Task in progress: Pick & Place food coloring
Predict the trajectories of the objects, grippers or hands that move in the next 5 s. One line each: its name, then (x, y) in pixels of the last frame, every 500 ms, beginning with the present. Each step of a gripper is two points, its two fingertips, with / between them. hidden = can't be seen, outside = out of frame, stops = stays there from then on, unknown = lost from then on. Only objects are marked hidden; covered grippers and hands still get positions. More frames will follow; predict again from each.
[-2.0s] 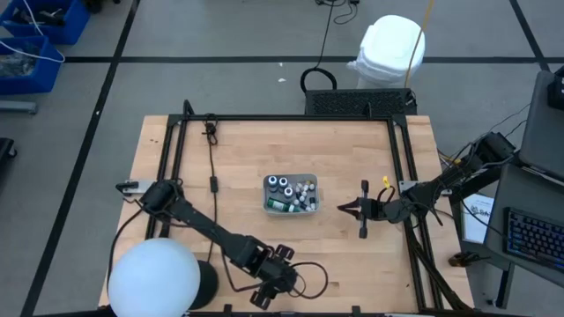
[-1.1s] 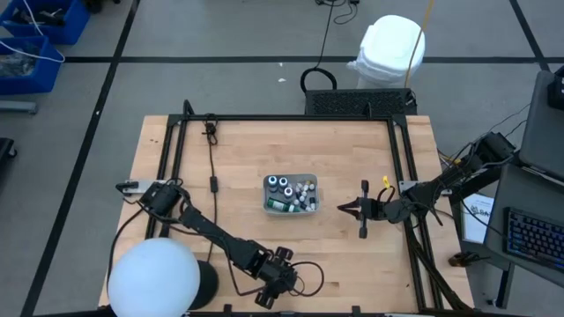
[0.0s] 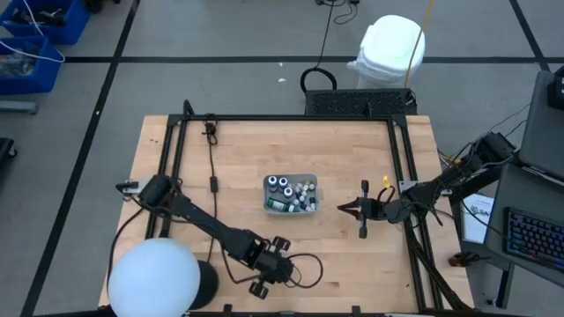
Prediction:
robot's left gripper: (284, 272)/(282, 276) (282, 248)/(280, 252) (269, 223)/(268, 227) (295, 209)/(294, 213) (307, 195)/(306, 198) (314, 197)/(313, 200) (313, 193)/(312, 199) (315, 190)/(312, 200) (299, 144)/(299, 145) (278, 137)/(278, 137) (253, 145)/(253, 145)
robot's right gripper: (337, 207)/(337, 207) (337, 207)/(337, 207) (337, 207)/(337, 207) (337, 207)/(337, 207) (337, 207)/(337, 207) (337, 207)/(337, 207) (337, 207)/(337, 207) (337, 207)/(337, 207) (354, 186)/(354, 186) (368, 176)/(368, 176) (358, 176)/(358, 176)

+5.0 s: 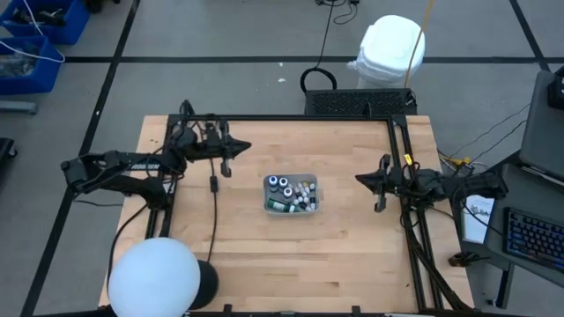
robot's left gripper: (253, 145)/(253, 145) (238, 150)/(238, 150) (225, 147)/(225, 147) (245, 145)/(245, 145) (238, 173)/(238, 173) (219, 192)/(219, 192) (217, 194)/(217, 194) (220, 195)/(220, 195) stops

